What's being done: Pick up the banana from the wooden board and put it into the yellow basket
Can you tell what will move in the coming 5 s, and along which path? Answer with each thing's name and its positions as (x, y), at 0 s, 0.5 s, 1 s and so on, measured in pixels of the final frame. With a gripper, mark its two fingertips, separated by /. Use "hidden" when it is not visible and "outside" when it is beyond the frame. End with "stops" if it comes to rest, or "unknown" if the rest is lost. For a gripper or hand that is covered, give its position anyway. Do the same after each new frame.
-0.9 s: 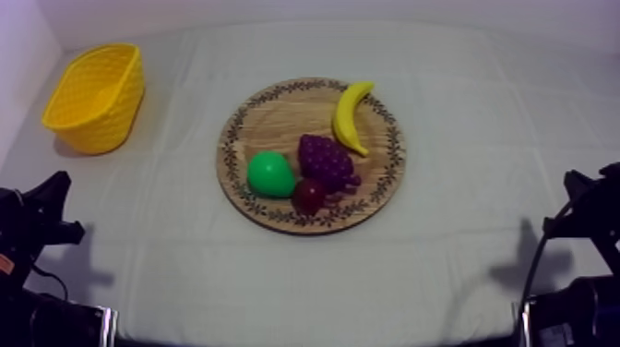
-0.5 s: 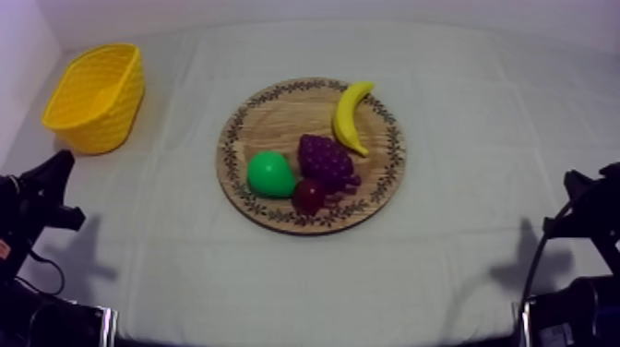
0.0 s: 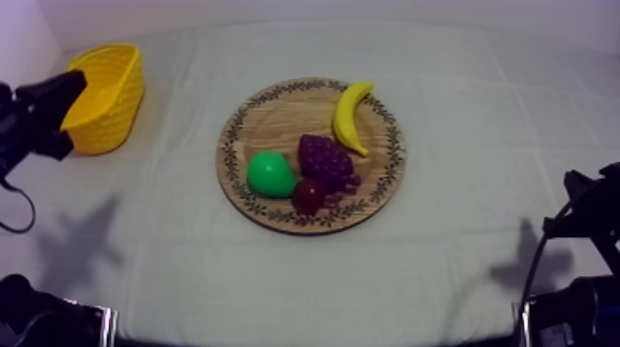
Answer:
robot's left gripper: (87, 79)/(87, 79) (178, 16)/(178, 16) (308, 3)/(308, 3) (340, 13)/(341, 13) (335, 66)/(337, 65) (311, 87)/(349, 76) (314, 84)/(356, 73) (317, 86)/(353, 80) (330, 82)/(363, 82) (329, 94)/(361, 96) (333, 100)/(362, 103)

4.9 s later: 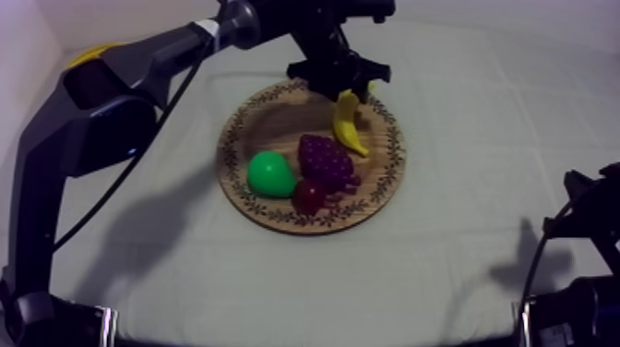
yellow banana: (349, 117) (351, 119) (345, 103) (260, 32) (176, 47) (91, 63) (82, 93) (90, 103) stops
robot's left gripper: (332, 98)/(362, 101) (333, 113)/(355, 114) (331, 94)/(346, 95) (246, 36)/(261, 32) (112, 42)/(125, 35) (62, 72)/(73, 64) (62, 84)/(87, 66) (65, 73)/(84, 61) (85, 30)/(87, 29) (54, 53)/(55, 53) (46, 129)/(46, 129)

